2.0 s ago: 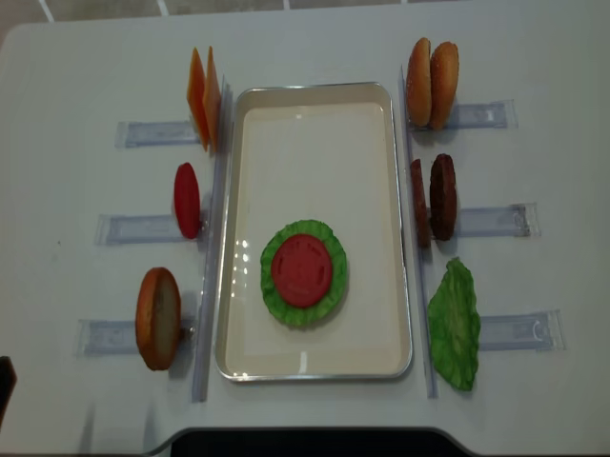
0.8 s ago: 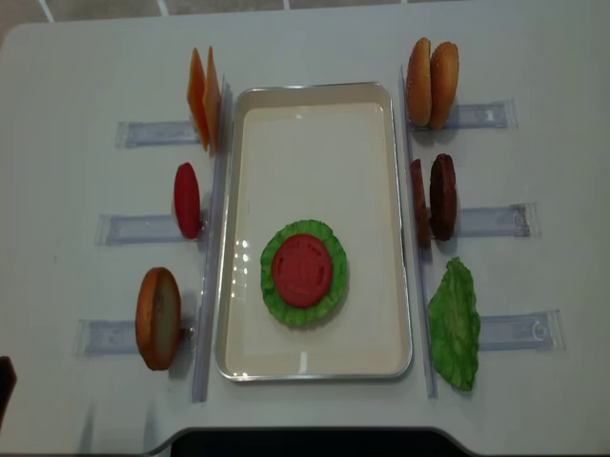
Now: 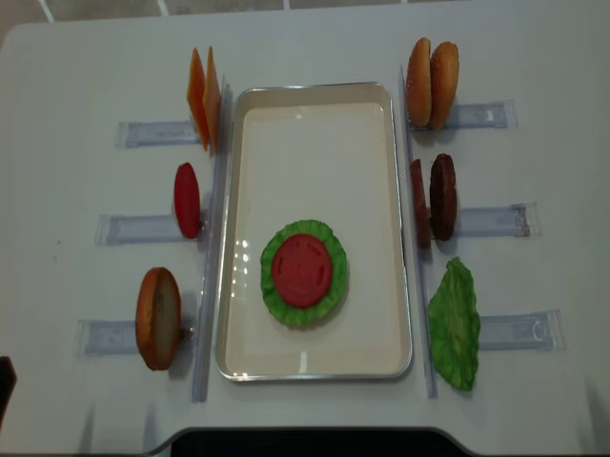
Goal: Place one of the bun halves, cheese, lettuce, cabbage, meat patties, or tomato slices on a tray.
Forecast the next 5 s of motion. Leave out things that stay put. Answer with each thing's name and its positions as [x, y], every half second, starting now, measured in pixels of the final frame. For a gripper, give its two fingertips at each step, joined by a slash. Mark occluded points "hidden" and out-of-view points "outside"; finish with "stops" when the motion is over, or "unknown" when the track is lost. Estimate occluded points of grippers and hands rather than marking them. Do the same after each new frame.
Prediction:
right black gripper: outside outside [594, 189]/[608, 201] [562, 153]/[608, 164] [486, 145]/[560, 156] [407, 166]/[481, 169] [371, 186]/[444, 185] [358, 204]/[432, 200] [369, 199]/[441, 192] [371, 197]/[443, 191] [371, 210]/[439, 203]

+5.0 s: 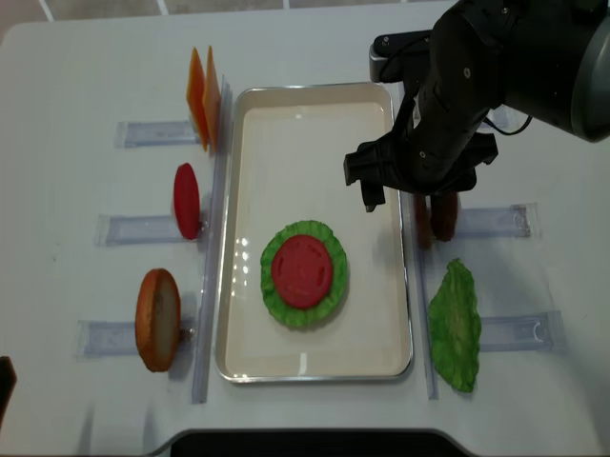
brown meat patty: [420, 204] [420, 204] [421, 203] [421, 201] [422, 200] [412, 201] [357, 213] [302, 226] [257, 238] [262, 246] [268, 254]
right black gripper: [371, 210]/[439, 203] [373, 217]/[438, 208] [378, 220]/[437, 210] [390, 211]/[433, 204] [403, 203]/[429, 197] [403, 198]/[416, 195] [353, 208]/[365, 208] [303, 218]/[314, 221] [262, 228]/[271, 232] [266, 234]/[275, 239] [272, 240]/[281, 245]

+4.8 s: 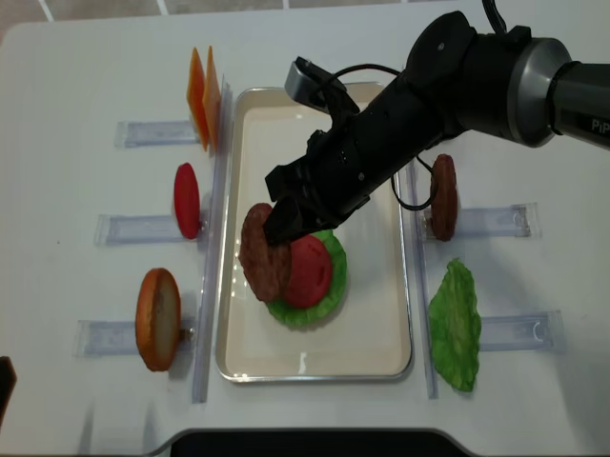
brown meat patty: [265, 251] [273, 257] [281, 263] [289, 267] [297, 269] stops
right black gripper: [269, 238]/[277, 244] [277, 243]/[286, 248] [285, 248]/[294, 252] [293, 252]/[309, 254] [301, 255]/[331, 252] [314, 216]/[359, 203] [437, 178]/[493, 172] [533, 161]/[587, 161] [584, 203]/[608, 208] outside outside

